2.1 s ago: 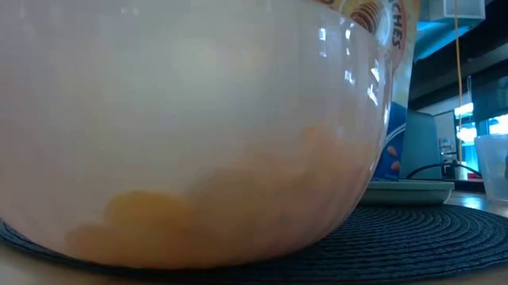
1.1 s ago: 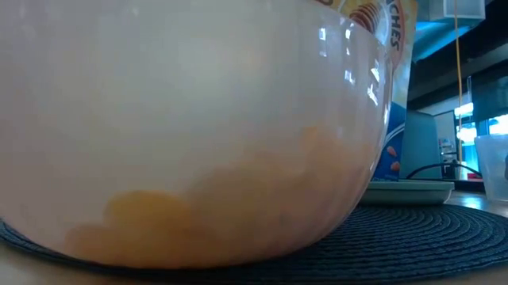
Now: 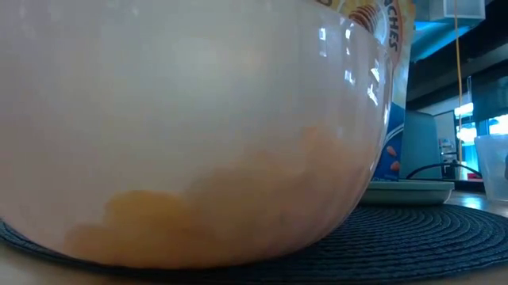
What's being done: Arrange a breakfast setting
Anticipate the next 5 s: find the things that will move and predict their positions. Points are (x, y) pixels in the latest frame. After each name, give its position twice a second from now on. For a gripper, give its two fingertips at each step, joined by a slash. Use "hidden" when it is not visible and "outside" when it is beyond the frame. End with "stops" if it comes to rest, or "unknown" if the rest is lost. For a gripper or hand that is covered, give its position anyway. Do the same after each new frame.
Honey Bunches of Oats cereal box: (350, 76) (353, 75) (354, 75) (353, 76) (352, 76) (351, 77) (351, 77) (351, 77) (351, 76) (349, 74) (334, 67)
robot's left gripper: (193, 72)/(192, 67) (192, 72)/(194, 68) (199, 63)/(202, 55) (203, 58)/(203, 48) (235, 44)/(230, 24) (243, 57)/(239, 34) (247, 23)/outside (261, 52)/(273, 18) (276, 54)/(294, 18) (291, 58)/(310, 37) (298, 50)/(304, 42)

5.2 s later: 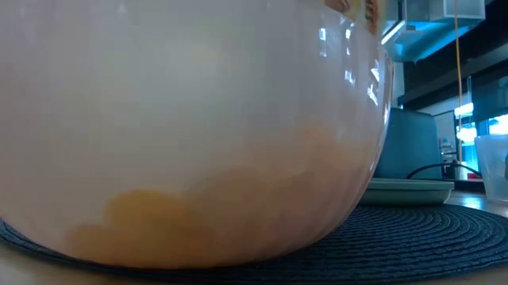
robot's left gripper: (286, 20)/(292, 11) (239, 42)/(243, 37) (198, 73)/(200, 70) (192, 88)/(193, 85) (180, 99)/(184, 97) (141, 104)/(146, 102) (130, 103)/(135, 101) (131, 118)/(138, 116) (126, 102)/(139, 95) (110, 78)/(123, 68) (107, 62)/(115, 43)
robot's right gripper: outside outside outside outside (316, 18)/(313, 27) (313, 45)/(311, 52) (312, 48)/(310, 54) (314, 53)/(312, 59) (316, 59)/(315, 66) (316, 63)/(316, 68) (313, 59)/(315, 66)

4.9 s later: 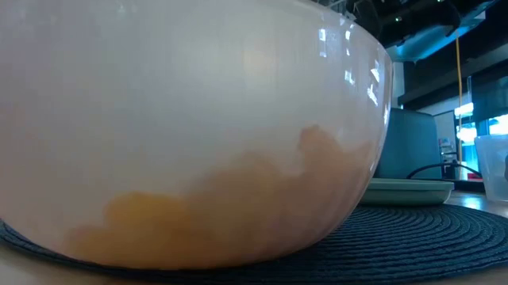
pink translucent bowl of cereal: (179, 123) (179, 123) (179, 123) (179, 123) (179, 123) (171, 121) (151, 118) (110, 107) (193, 143) (193, 142) (195, 154)
robot's left gripper: (110, 65)/(119, 46) (113, 69)/(117, 45) (161, 71)/(159, 42) (195, 62)/(179, 26) (215, 108)/(198, 70) (203, 152)/(185, 127) (203, 154)/(194, 145) (195, 159)/(194, 159) (227, 152)/(227, 152) (218, 149)/(218, 148) (222, 151)/(222, 150)
robot's right gripper: (313, 59)/(315, 66) (313, 59)/(315, 67) (315, 64)/(317, 70) (315, 62)/(317, 70) (325, 61)/(326, 72) (324, 62)/(326, 72) (324, 61)/(326, 71) (324, 61)/(326, 71) (324, 61)/(326, 71) (327, 67)/(329, 76) (336, 90)/(338, 101)

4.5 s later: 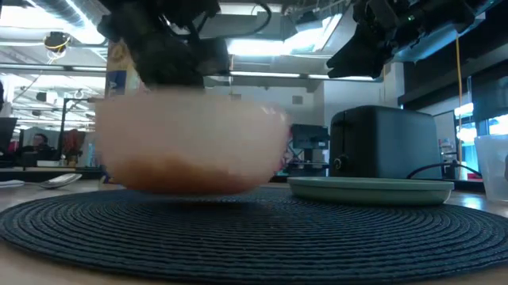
pink translucent bowl of cereal: (193, 142) (195, 154) (195, 159) stops
robot's left gripper: (218, 149)/(218, 148) (222, 151)/(222, 150) (219, 117)/(219, 112) (222, 81)/(223, 75) (225, 78)/(227, 72) (239, 73)/(244, 71) (235, 90)/(239, 92) (221, 108)/(226, 111) (218, 113)/(224, 115) (227, 108)/(232, 109) (227, 108)/(233, 108)
robot's right gripper: (327, 67)/(329, 76) (336, 90)/(338, 101) (353, 153)/(357, 151) (366, 179)/(369, 177) (333, 155)/(336, 160) (327, 95)/(331, 92) (362, 95)/(360, 91) (379, 111)/(373, 106) (382, 111)/(375, 107) (377, 111)/(372, 108) (375, 115)/(370, 110)

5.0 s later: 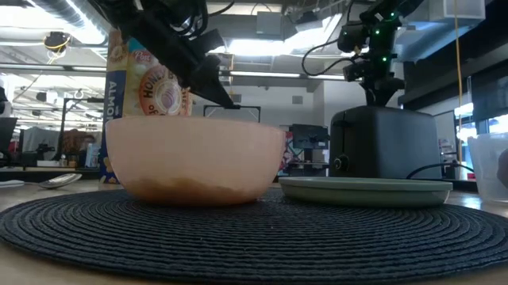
slice of toast: hidden hidden hidden (371, 117) (364, 78) (346, 62) (333, 49) (328, 59) (326, 84) (324, 108) (333, 138)
robot's left gripper: (227, 108)/(233, 108) (227, 108)/(232, 109) (227, 108)/(232, 109) (229, 106)/(234, 107) (270, 63)/(274, 60) (303, 58)/(314, 50) (312, 43)/(321, 34) (312, 41)/(318, 37) (315, 46)/(316, 45) (311, 101)/(310, 100) (325, 136)/(324, 137)
robot's right gripper: (375, 115)/(370, 110) (374, 118)/(370, 116) (376, 118)/(373, 117) (374, 101)/(374, 100) (366, 64)/(366, 64) (356, 48)/(355, 49) (338, 32)/(338, 33) (333, 22)/(332, 23) (330, 23)/(328, 28) (335, 35)/(335, 41) (330, 44)/(331, 49)

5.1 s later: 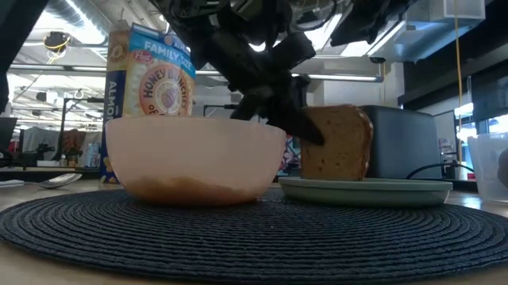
slice of toast: (336, 144) (332, 148) (323, 153) (315, 158) (307, 164) (302, 176) stops
robot's left gripper: (325, 140)/(325, 141) (323, 144)/(319, 148) (318, 143)/(309, 157) (319, 127)/(311, 139) (286, 146)/(273, 154) (300, 139)/(287, 146) (295, 129)/(293, 131) (271, 84)/(272, 76) (256, 75)/(256, 73) (256, 85)/(261, 81) (255, 85)/(261, 81)
robot's right gripper: (330, 41)/(331, 46) (330, 36)/(331, 42) (334, 39)/(334, 45) (344, 30)/(344, 36) (348, 36)/(347, 41) (346, 36)/(346, 40) (373, 56)/(375, 61) (414, 57)/(416, 66) (503, 86)/(505, 100) outside outside

